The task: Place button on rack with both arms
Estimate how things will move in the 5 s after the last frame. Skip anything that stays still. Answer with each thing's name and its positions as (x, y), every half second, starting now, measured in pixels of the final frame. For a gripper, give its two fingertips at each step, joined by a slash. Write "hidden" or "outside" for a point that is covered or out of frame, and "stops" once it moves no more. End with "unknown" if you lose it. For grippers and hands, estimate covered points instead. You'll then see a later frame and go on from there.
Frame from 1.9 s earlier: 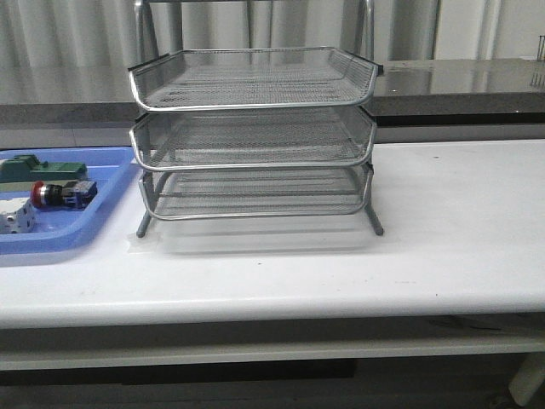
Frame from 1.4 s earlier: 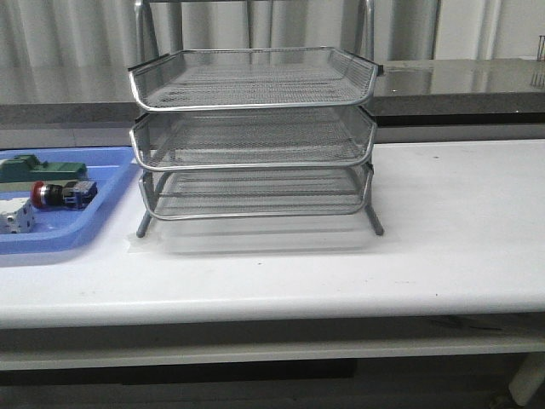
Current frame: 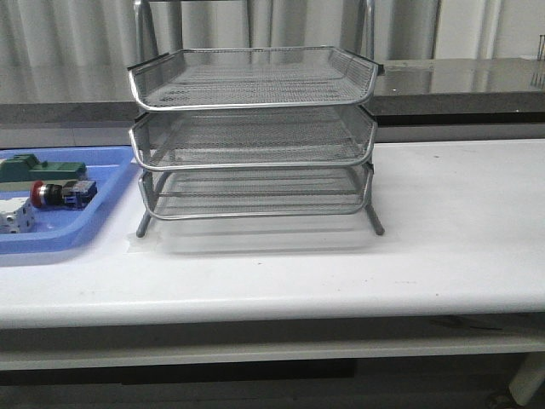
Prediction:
silver mesh rack tray: (253, 137) (253, 137) (253, 137) (253, 137) (253, 137) (253, 137) (252, 136) (250, 141) (249, 156) (250, 173) (249, 182)
robot's right gripper: outside outside (511, 67)/outside (423, 113)/(454, 145) (357, 120)/(378, 151) (343, 137)/(362, 166) (349, 152)/(355, 160) (348, 169)/(354, 178) (365, 197)/(372, 207) (395, 232)/(404, 243) (397, 235)/(420, 260)

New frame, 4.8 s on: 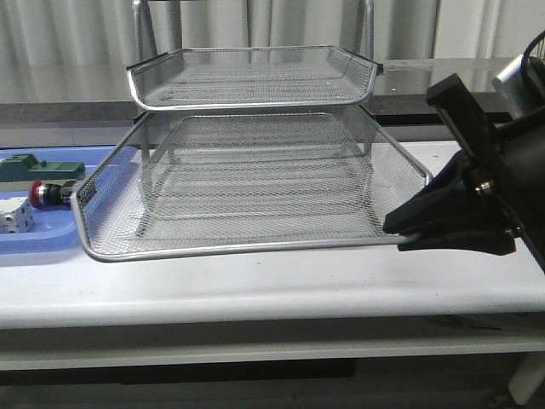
robot's right gripper: (399, 232)/(408, 244) (398, 193)/(435, 233) (479, 218)/(529, 246) outside outside stops

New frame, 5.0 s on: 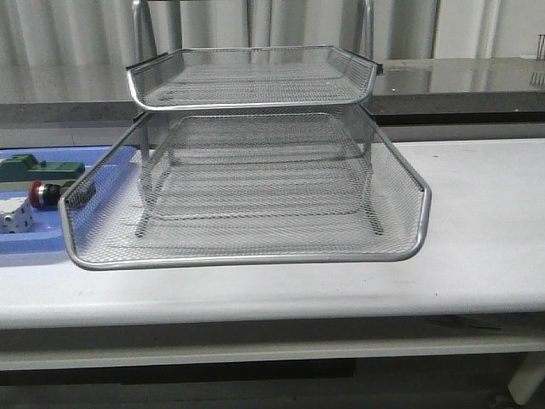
red-capped push button: (64, 194) (64, 194) (64, 194) (64, 194) (64, 194) (64, 194) (64, 194) (64, 194) (64, 194) (64, 194) (61, 181)
robot's left gripper: outside outside outside outside outside/(27, 121) (27, 138)/(50, 162) (44, 164)/(66, 188) (56, 157)/(77, 183) (62, 189)/(81, 214) (65, 194)/(84, 220) (69, 202)/(84, 223)

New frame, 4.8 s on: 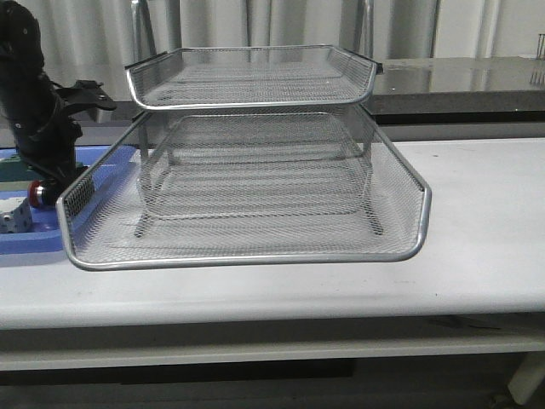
red-capped push button: (64, 194) (57, 162) (49, 129) (52, 97) (93, 64) (135, 31) (179, 47) (226, 134) (236, 155) (239, 172) (240, 176)
robot's left gripper: (67, 198)/(86, 223) (72, 208)/(81, 221) (56, 166)/(66, 176) (45, 99)/(58, 108) (39, 15)/(54, 25) outside (190, 69)/(203, 79) (242, 157)/(255, 169) (243, 164)/(258, 179) (240, 162)/(261, 181) (178, 45)/(205, 56)

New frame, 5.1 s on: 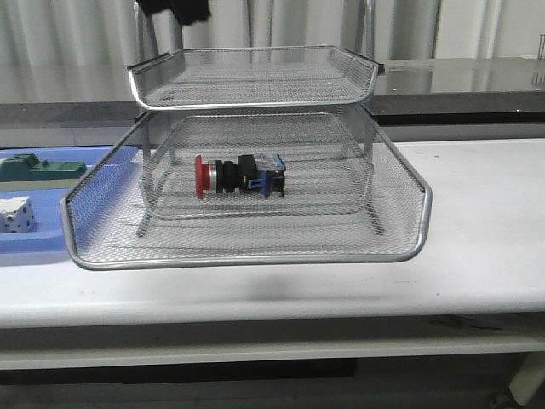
robot's left gripper: (144, 15)/(173, 24) outside outside outside stops
robot's right gripper: outside outside outside outside outside outside outside outside outside outside (503, 179)/(503, 179)

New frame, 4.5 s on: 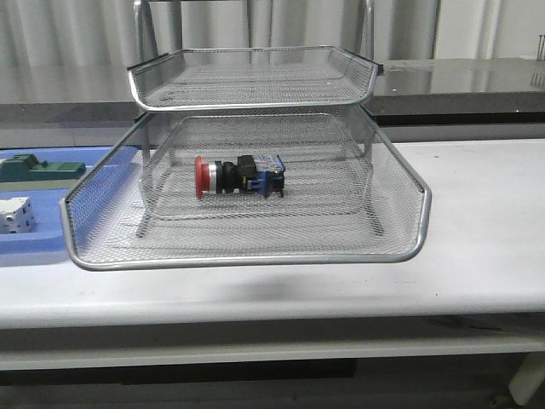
red-capped push button: (240, 176) (240, 176) (240, 176) (241, 172) (243, 155) (246, 136) (248, 127) stops
silver mesh rack tray: (247, 186) (247, 186) (247, 186) (248, 182) (251, 164) (252, 145) (253, 136) stops
robot's right gripper: outside (503, 179)/(503, 179) (364, 299)/(364, 299) (313, 312)/(313, 312) (269, 275)/(269, 275) (288, 208)/(288, 208) (295, 180)/(295, 180) (296, 184)/(296, 184) (334, 135)/(334, 135) (493, 64)/(493, 64) outside

